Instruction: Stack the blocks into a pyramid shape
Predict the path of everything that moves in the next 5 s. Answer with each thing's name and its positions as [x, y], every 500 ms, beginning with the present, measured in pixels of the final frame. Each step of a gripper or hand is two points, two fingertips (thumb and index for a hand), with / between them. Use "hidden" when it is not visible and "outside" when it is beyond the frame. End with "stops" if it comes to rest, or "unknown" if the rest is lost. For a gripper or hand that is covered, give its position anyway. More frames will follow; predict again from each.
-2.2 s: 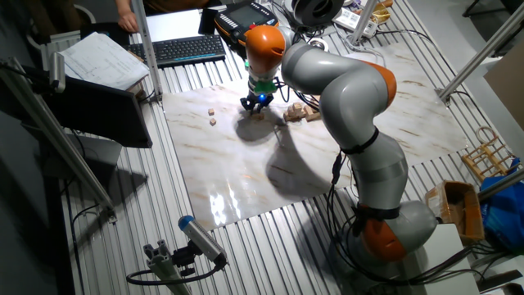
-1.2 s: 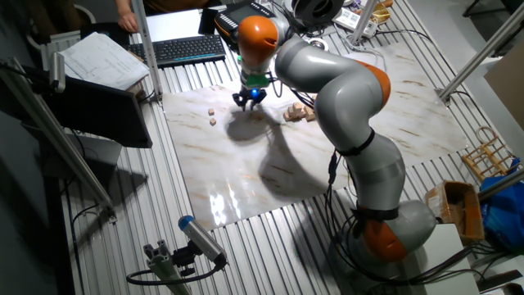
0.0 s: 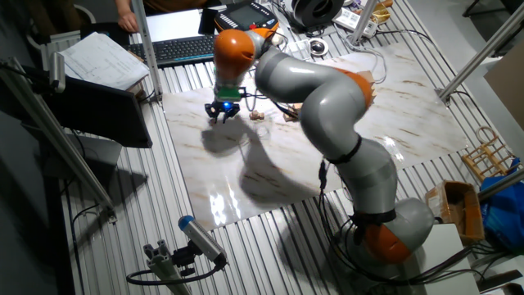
small wooden cube: [213, 122] [213, 122] [213, 122] [213, 122] [213, 122] [213, 122] [213, 122] [213, 122] [213, 122] [220, 117] [231, 112]
gripper: [215, 122]/[222, 122] [214, 121]/[221, 122] [213, 123]/[220, 125] [212, 122]/[218, 125] [210, 120]/[220, 127] [210, 119]/[219, 127] [210, 119]/[218, 127] [211, 121]/[215, 126] [212, 121]/[215, 125] [219, 116]/[222, 120] [230, 110]/[233, 114]

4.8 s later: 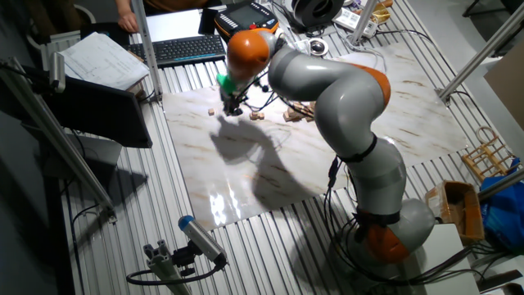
small wooden cube: [228, 112] [236, 112] [246, 112] [253, 112] [257, 113] stops
gripper: [225, 111]/[227, 115] [235, 110]/[237, 114] [243, 109]/[244, 113] [252, 109]/[253, 113] [257, 109]/[259, 113] stops

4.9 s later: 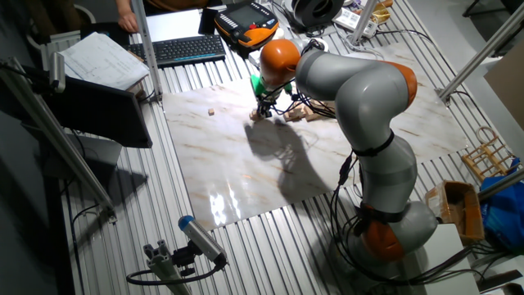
gripper: [259, 112]/[260, 116] [258, 112]/[260, 116] [259, 112]/[260, 116] [259, 112]/[260, 116] [259, 112]/[260, 116] [259, 112]/[260, 117] [259, 111]/[261, 117] [258, 111]/[260, 117] [259, 110]/[261, 116] [255, 108]/[256, 113] [243, 106]/[245, 112]

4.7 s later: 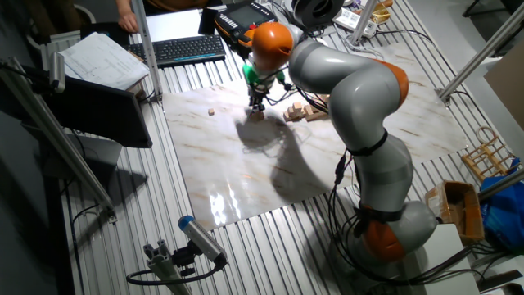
gripper: [250, 106]/[252, 112] [237, 107]/[240, 112] [229, 107]/[231, 113] [222, 108]/[224, 114] [222, 108]/[224, 114] [221, 106]/[225, 116] [217, 105]/[222, 115] [212, 108]/[216, 118] [211, 107]/[214, 117] [209, 109]/[212, 118] [211, 112]/[212, 116]

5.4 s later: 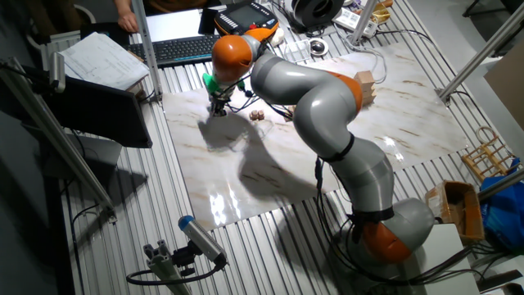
small wooden cube: [212, 112] [226, 109] [240, 107] [247, 107] [246, 108] [245, 108] [249, 108] [252, 108] [256, 108] stops
gripper: [213, 110]/[215, 114] [226, 106]/[228, 110] [238, 105]/[240, 108] [246, 105]/[249, 109] [245, 107]/[248, 110] [242, 107]/[245, 110] [242, 107]/[245, 110] [248, 105]/[250, 108] [254, 105]/[256, 109] [255, 107]/[258, 110] [256, 109]/[258, 113]

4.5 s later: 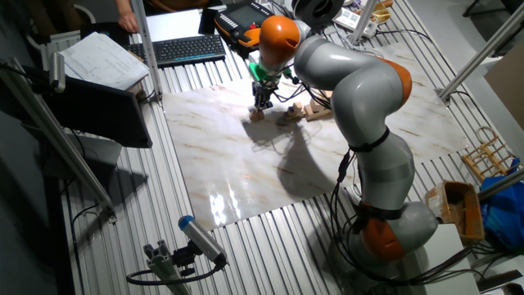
human hand: [138, 26]/[135, 32] [138, 26]/[135, 32] [138, 26]/[135, 32] [138, 26]/[135, 32] [138, 26]/[135, 32] [138, 26]/[135, 32] [138, 26]/[135, 32] [138, 26]/[135, 32] [138, 26]/[135, 32] [138, 26]/[135, 32] [160, 25]/[158, 32]
gripper: [255, 107]/[258, 110] [256, 109]/[258, 113] [256, 110]/[258, 114] [256, 110]/[258, 114] [256, 109]/[259, 115] [253, 109]/[256, 114] [247, 109]/[251, 114] [249, 112]/[250, 112] [258, 110]/[258, 110] [267, 110]/[267, 110] [270, 111]/[270, 111]

